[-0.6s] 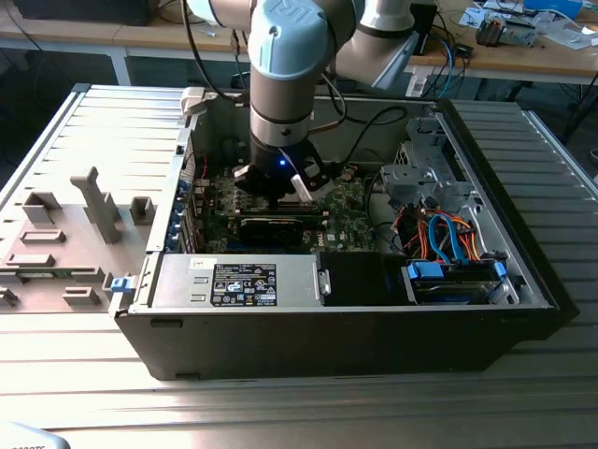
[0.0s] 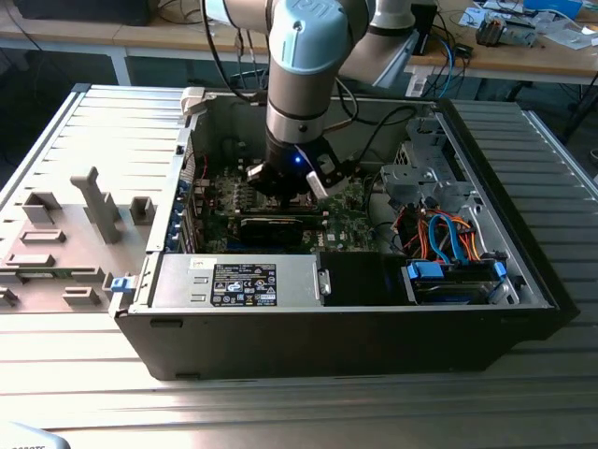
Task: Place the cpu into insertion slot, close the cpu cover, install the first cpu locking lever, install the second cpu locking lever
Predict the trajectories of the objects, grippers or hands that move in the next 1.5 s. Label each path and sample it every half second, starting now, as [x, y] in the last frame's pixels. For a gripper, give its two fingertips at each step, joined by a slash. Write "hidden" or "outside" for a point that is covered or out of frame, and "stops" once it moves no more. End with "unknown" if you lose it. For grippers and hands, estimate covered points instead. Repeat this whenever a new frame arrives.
gripper: [284, 206]/[284, 206] [286, 200]/[286, 200] [286, 191]/[286, 191] [287, 183]/[286, 183]

